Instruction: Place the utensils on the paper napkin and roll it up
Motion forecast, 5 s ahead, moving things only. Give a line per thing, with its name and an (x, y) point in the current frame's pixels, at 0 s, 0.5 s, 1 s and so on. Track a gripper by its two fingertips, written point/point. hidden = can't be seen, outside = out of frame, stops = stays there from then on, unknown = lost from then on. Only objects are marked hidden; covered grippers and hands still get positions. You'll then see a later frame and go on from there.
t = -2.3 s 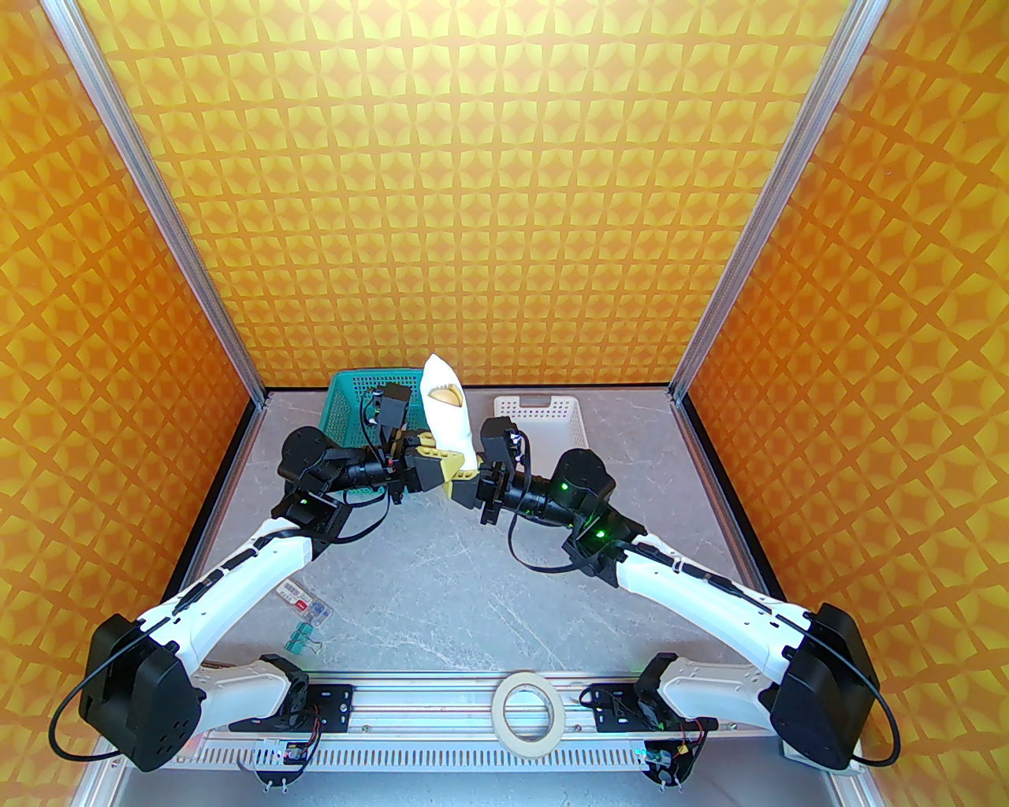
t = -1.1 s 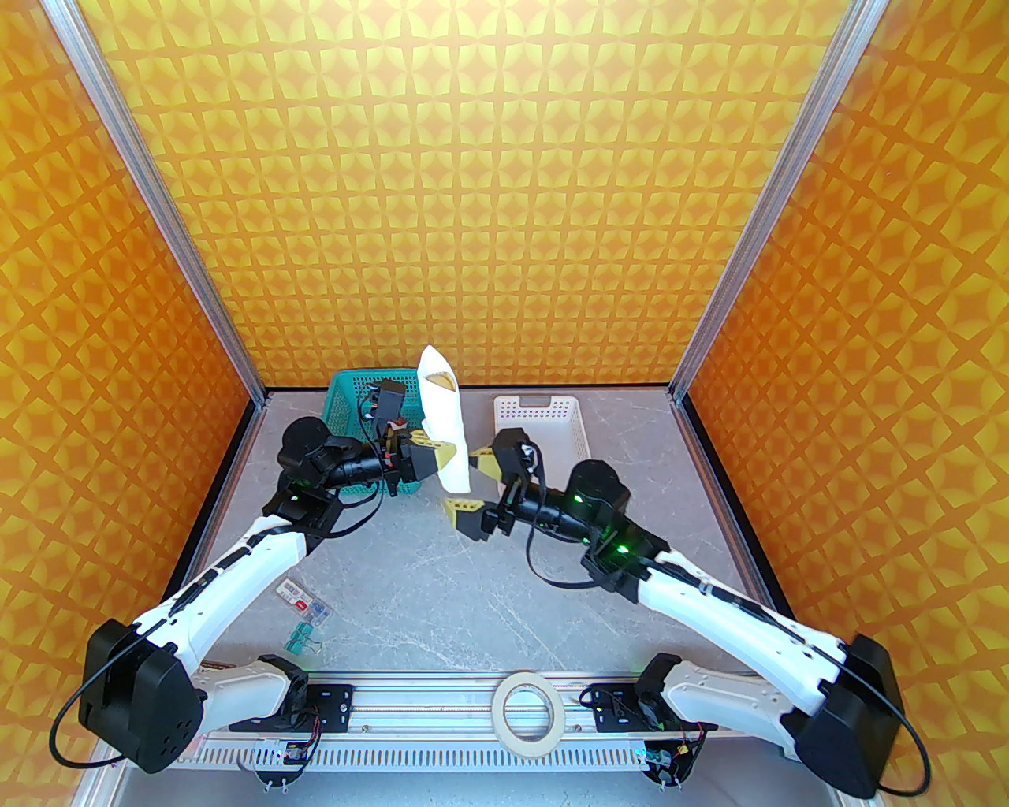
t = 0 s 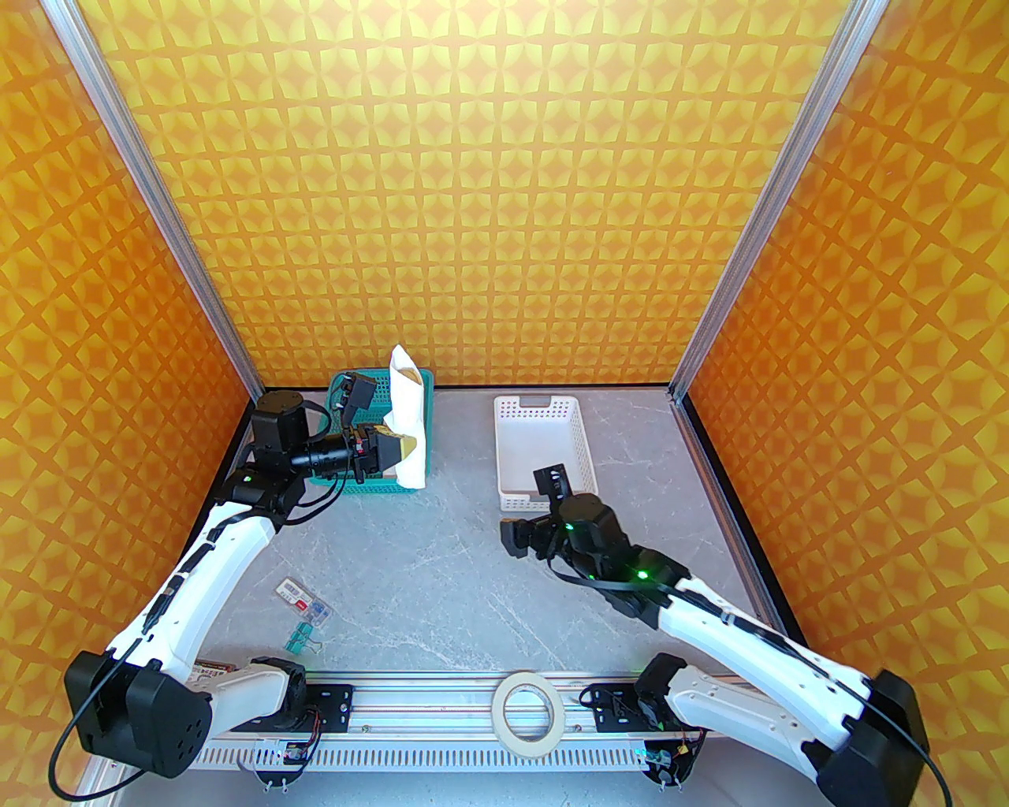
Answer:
white napkin roll with wooden utensils: (407, 418) (376, 399) (361, 386) (363, 421) (366, 434) (370, 443) stops
left gripper: (416, 441)/(410, 437) (387, 420)/(382, 417) (369, 402)/(366, 399) (369, 426)/(366, 421) (373, 442)/(370, 436) (376, 453)/(373, 447) (378, 457)/(375, 450) (369, 462)/(379, 444) (365, 463)/(378, 442) stops
right gripper: (504, 522)/(539, 493) (500, 536)/(533, 506) (497, 534)/(530, 504) stops

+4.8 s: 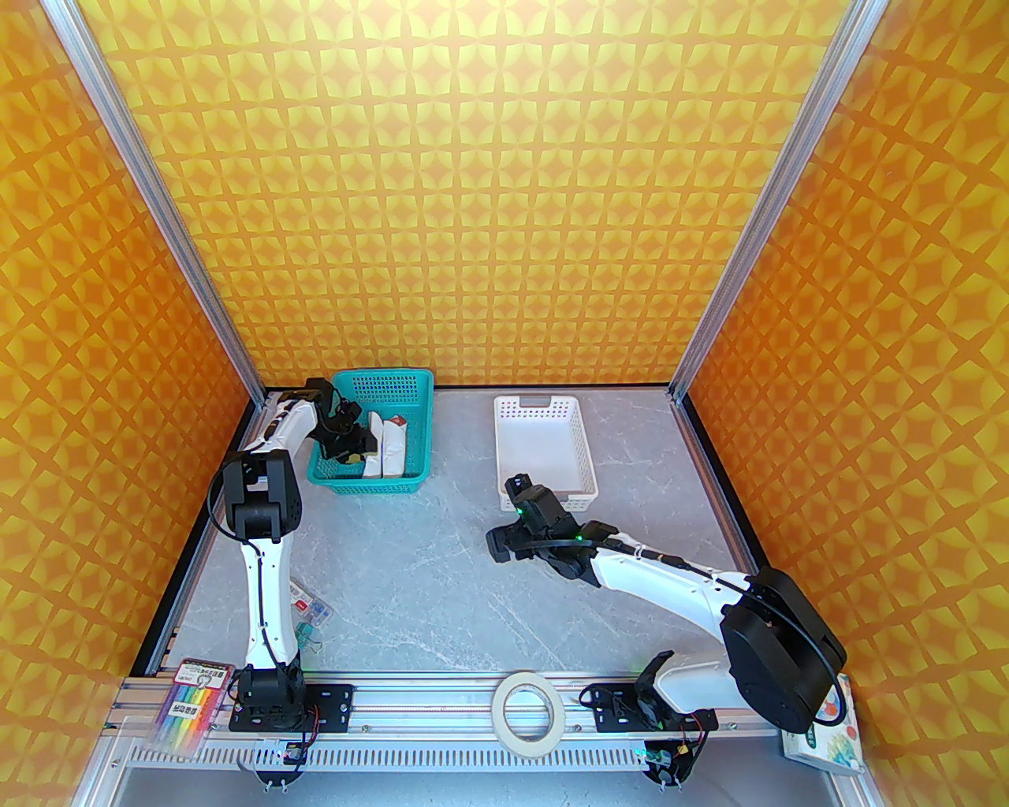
left gripper: (361, 462)/(375, 441) (356, 454)/(373, 436) (360, 447)/(372, 432) (373, 451)/(381, 442) (371, 452)/(378, 444) (368, 454)/(375, 446) (365, 456)/(373, 448) (360, 456)/(372, 447) (348, 439)/(364, 430) (317, 436)/(343, 431) (271, 448)/(313, 453)
right gripper: (494, 536)/(522, 506) (494, 536)/(522, 506) (494, 536)/(522, 506) (493, 536)/(522, 506) (493, 536)/(521, 506) (492, 536)/(520, 506) (492, 536)/(520, 506) (492, 536)/(520, 506) (503, 518)/(540, 492) (536, 492)/(582, 473) (586, 465)/(639, 457)

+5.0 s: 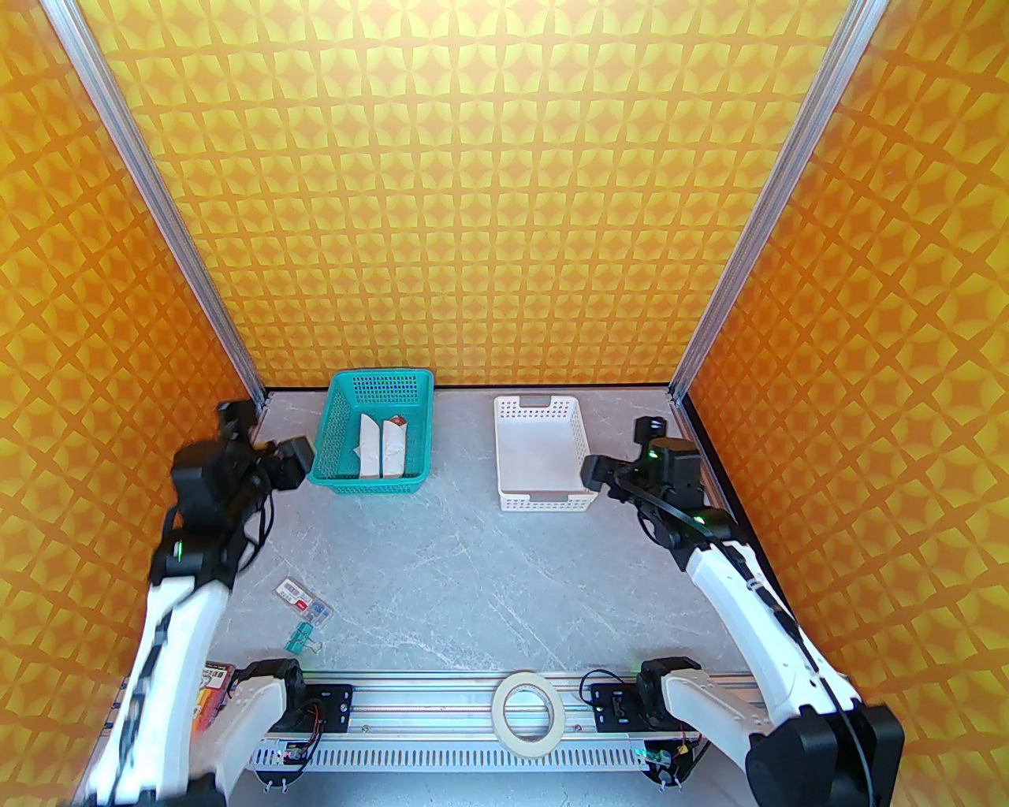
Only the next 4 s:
left gripper: (268, 449)/(311, 454) (218, 495)/(285, 476) (214, 495)/(277, 473) (213, 501)/(287, 473) (225, 501)/(294, 477) (236, 497)/(304, 476) (258, 491)/(324, 481) (269, 489)/(334, 483) (273, 488)/(338, 484)
right gripper: (590, 463)/(643, 456) (626, 478)/(683, 487) (623, 484)/(675, 496) (609, 481)/(662, 495) (597, 480)/(660, 488) (587, 476)/(650, 481) stops

